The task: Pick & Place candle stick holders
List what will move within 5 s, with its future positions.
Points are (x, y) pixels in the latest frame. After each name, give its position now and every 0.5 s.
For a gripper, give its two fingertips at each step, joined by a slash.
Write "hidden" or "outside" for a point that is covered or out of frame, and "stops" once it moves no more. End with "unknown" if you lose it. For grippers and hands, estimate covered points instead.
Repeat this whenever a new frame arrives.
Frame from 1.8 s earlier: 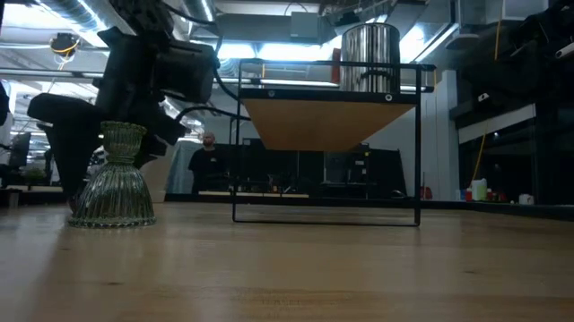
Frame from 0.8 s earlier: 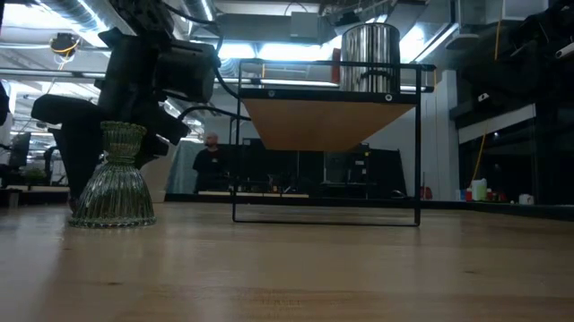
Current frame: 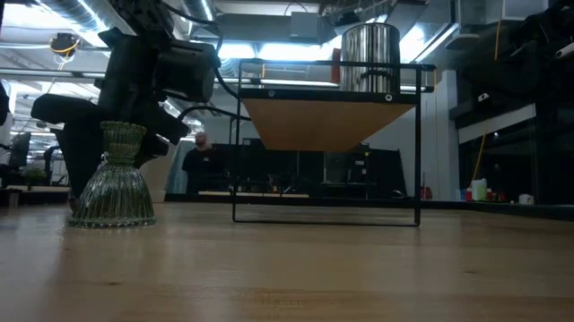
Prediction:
pink glass candle holder: (97, 198) (95, 192) (100, 164) (124, 126) (161, 106) (190, 97) (217, 96) (234, 104) hidden hidden hidden
robot's left gripper: (117, 200)/(84, 198) (116, 196)/(83, 193) (122, 168)/(89, 160) (137, 137)/(112, 124) (170, 114)/(159, 102) (197, 104)/(192, 93) (228, 98)/(227, 88) (240, 110)/(238, 102) (258, 104)/(258, 94) (276, 109)/(276, 100) (280, 114)/(280, 103)

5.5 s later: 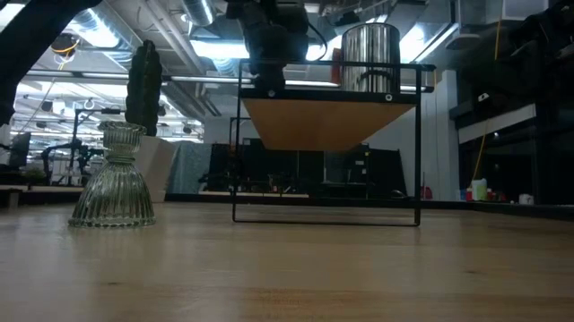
robot's left gripper: (283, 113)/(282, 100) (282, 119)/(282, 106) (284, 120)/(284, 107) (285, 109)/(286, 97) (288, 101)/(289, 88) (272, 82)/(273, 71) (244, 84)/(242, 77) (213, 95)/(211, 91) (207, 92)/(207, 91) (197, 93)/(197, 93) (180, 75)/(180, 75)

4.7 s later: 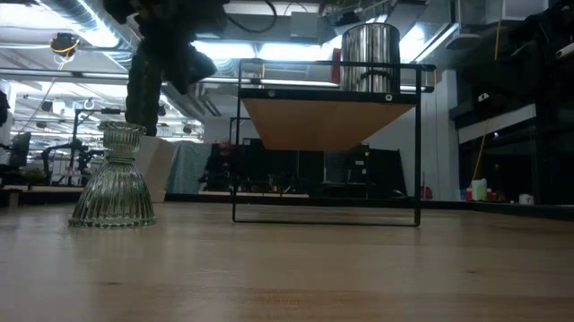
green ribbed glass candle holder: (115, 181) (115, 181) (115, 181) (115, 181) (115, 181) (115, 181) (115, 181) (115, 181) (117, 181) (114, 180) (140, 135)
robot's left gripper: (185, 92)/(185, 92) (169, 74)/(169, 74) (143, 71)/(140, 70) (140, 74)/(115, 59) (149, 99)/(97, 73) (146, 140)/(86, 116) (152, 159)/(92, 139) (150, 158)/(100, 141) (144, 156)/(108, 143) (138, 154)/(104, 143) (155, 120)/(125, 105)

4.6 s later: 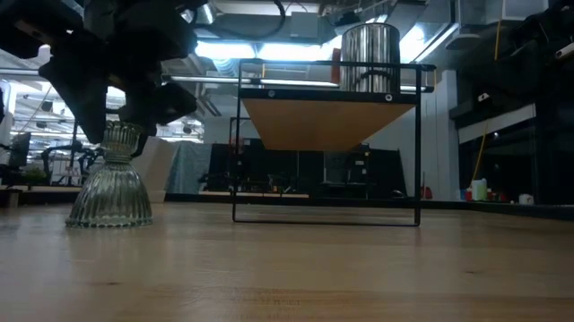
green ribbed glass candle holder: (112, 180) (147, 123) (177, 75) (199, 58) (216, 72) (219, 83) (239, 90) (256, 97) (261, 101) (266, 99) (271, 96)
robot's left gripper: (137, 153)/(102, 142) (158, 110)/(130, 94) (194, 52)/(178, 31) (200, 35)/(195, 14) (217, 58)/(219, 46) (213, 72)/(216, 64) (241, 85)/(246, 79) (254, 106)/(260, 101) (262, 105)/(268, 100) (264, 100)/(270, 93) (274, 90)/(279, 81)

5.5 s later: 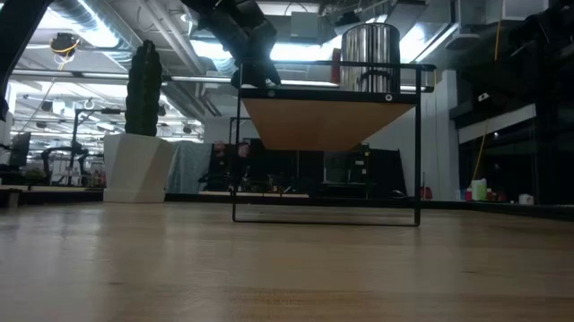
green ribbed glass candle holder: (275, 94) (283, 89) (287, 88) (279, 95) hidden hidden hidden hidden hidden hidden hidden
robot's left gripper: (274, 91)/(279, 83) (280, 80)/(285, 70) (282, 75)/(286, 66) (279, 94)/(283, 85) (277, 95)/(282, 88) (281, 101)/(285, 94) (280, 103)/(285, 95) (283, 102)/(288, 93) (284, 93)/(290, 82) (257, 94)/(261, 87) (262, 114)/(264, 110)

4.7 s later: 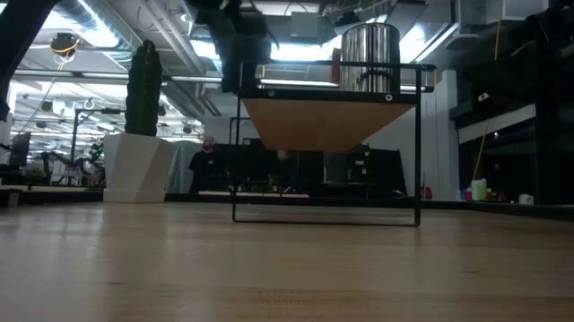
robot's left gripper: (254, 105)/(257, 100) (264, 118)/(265, 115) (269, 115)/(269, 115) (277, 112)/(277, 112) (279, 108)/(279, 107) (291, 103)/(291, 102) (300, 98)/(300, 98) (304, 93)/(304, 93) (309, 89)/(309, 89) stops

